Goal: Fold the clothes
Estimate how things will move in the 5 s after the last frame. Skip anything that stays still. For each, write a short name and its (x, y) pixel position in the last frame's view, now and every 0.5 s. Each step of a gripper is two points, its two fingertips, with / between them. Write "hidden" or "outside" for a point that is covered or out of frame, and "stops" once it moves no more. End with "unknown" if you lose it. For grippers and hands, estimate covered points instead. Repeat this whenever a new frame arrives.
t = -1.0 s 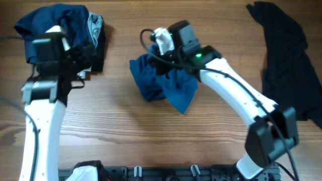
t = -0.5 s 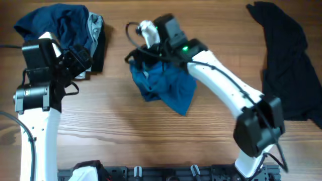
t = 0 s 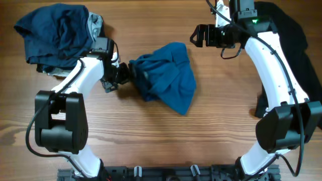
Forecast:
blue shirt: (166, 77) (168, 77) (122, 31) (53, 23) (50, 23) (53, 29) (54, 32) stops
robot's left gripper: (119, 88)/(138, 78) (148, 78)/(148, 78) (122, 20)/(123, 20) outside (31, 10)/(30, 9) (47, 75)/(56, 53) (45, 68)/(65, 49) (55, 73)/(85, 67) (56, 77)/(86, 71) (50, 62)/(83, 61) (71, 91)/(98, 89)
robot's right gripper: (191, 39)/(213, 40) (193, 39)/(215, 40) (195, 40)/(217, 41) (194, 52)/(216, 53) (193, 52)/(214, 53) (191, 50)/(212, 52) (192, 34)/(213, 31) (218, 10)/(251, 0) stops

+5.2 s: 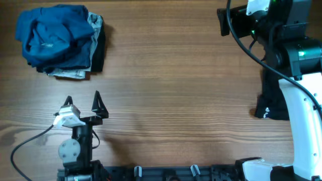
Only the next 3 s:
robot's right gripper: (218, 12)/(251, 2) (218, 12)/(251, 2) (220, 12)/(253, 1) (218, 78)/(247, 59) (218, 98)/(245, 88) (221, 97)/(249, 88) (221, 97)/(249, 88)

